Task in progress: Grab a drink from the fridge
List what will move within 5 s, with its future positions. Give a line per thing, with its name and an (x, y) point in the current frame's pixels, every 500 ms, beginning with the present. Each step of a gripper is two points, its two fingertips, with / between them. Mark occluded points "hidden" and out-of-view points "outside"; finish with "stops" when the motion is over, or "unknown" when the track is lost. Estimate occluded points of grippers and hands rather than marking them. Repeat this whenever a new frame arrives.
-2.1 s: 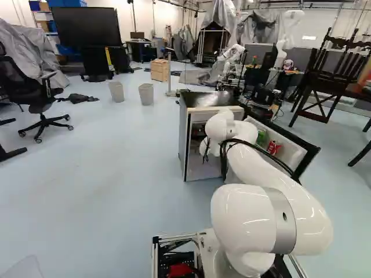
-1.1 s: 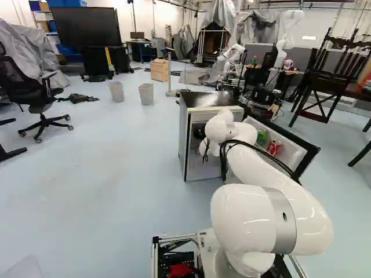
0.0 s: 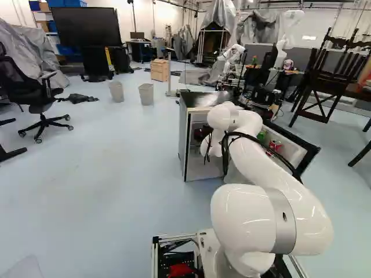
red soda can: (198, 138) (199, 139) (200, 139) (202, 140) (203, 141) (205, 141) (207, 140) (209, 137) (210, 135) (212, 131) (213, 126)
robot's right gripper: (194, 133)/(199, 132) (194, 136)/(199, 135) (195, 137)/(200, 136) (196, 139)/(202, 138) (198, 139)/(204, 138) (200, 139)/(206, 139) (202, 138)/(208, 138) (203, 134)/(209, 134) (204, 132)/(211, 131) (206, 129)/(213, 129) (207, 124)/(214, 123)

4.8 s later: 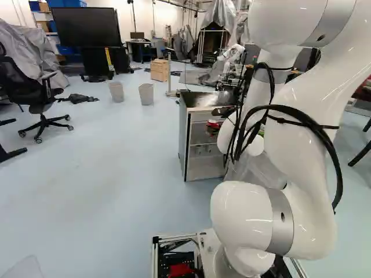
red soda can: (213, 128) (214, 123) (214, 117) (214, 112) (214, 106) (214, 103) (213, 102) (212, 101) (210, 100) stops
robot's right gripper: (207, 126)/(214, 126) (207, 121)/(215, 120) (208, 115)/(215, 114) (208, 108)/(215, 107) (208, 104)/(215, 103) (208, 101)/(215, 100) (208, 99)/(215, 97) (207, 100)/(214, 99) (206, 98)/(212, 97) (204, 96)/(211, 95) (203, 96)/(209, 95)

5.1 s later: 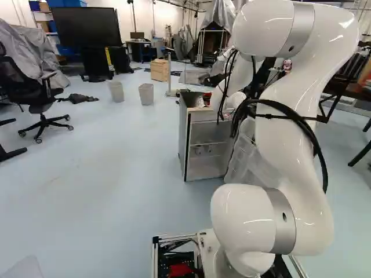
robot's right gripper: (203, 97)/(209, 95) (203, 98)/(209, 97) (201, 99)/(212, 96) (199, 101)/(217, 96) (204, 103)/(223, 99) (213, 100)/(233, 96) (225, 100)/(246, 97) (239, 101)/(262, 101) (252, 104)/(277, 107) (261, 107)/(287, 114) (267, 109)/(292, 121)

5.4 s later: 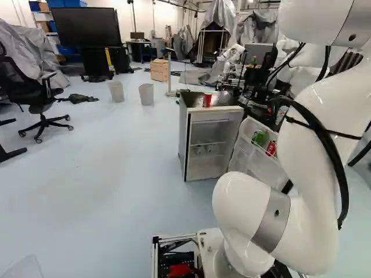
black mini fridge door with white shelves: (266, 159) (266, 159) (266, 159) (266, 159) (266, 159) (266, 159) (266, 159) (265, 159) (262, 160) (259, 161) (256, 162)
robot's right gripper: (270, 112)/(293, 126) (275, 112)/(297, 125) (277, 114)/(299, 128) (280, 117)/(302, 131) (278, 122)/(300, 136) (277, 125)/(298, 139) (277, 126)/(298, 140) (276, 127)/(298, 142) (274, 129)/(296, 144) (272, 130)/(295, 146) (270, 132)/(293, 147)

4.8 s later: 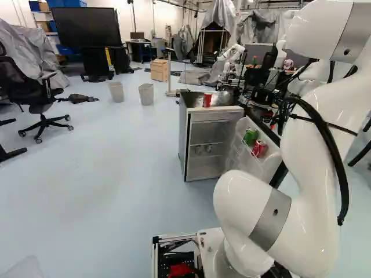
black mini fridge door with white shelves: (257, 161) (253, 162) (248, 163) (242, 163) (236, 163) (230, 163) (226, 163) (223, 162) (221, 162) (219, 161) (218, 160)
robot's right gripper: (271, 131)/(294, 147) (268, 132)/(291, 148) (264, 134)/(287, 150) (259, 135)/(283, 151) (253, 136)/(277, 151) (247, 136)/(270, 152) (240, 137)/(264, 152) (233, 137)/(257, 151) (227, 137)/(251, 150) (221, 135)/(245, 147) (215, 134)/(239, 144)

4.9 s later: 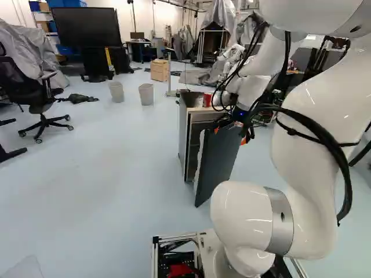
robot's right gripper: (216, 134)/(240, 145) (211, 132)/(234, 141) (206, 129)/(229, 137) (206, 130)/(229, 139) (212, 131)/(236, 138) (217, 128)/(241, 131) (216, 125)/(238, 123) (213, 127)/(234, 123) (214, 135)/(236, 131) (212, 134)/(233, 130) (211, 132)/(232, 128)

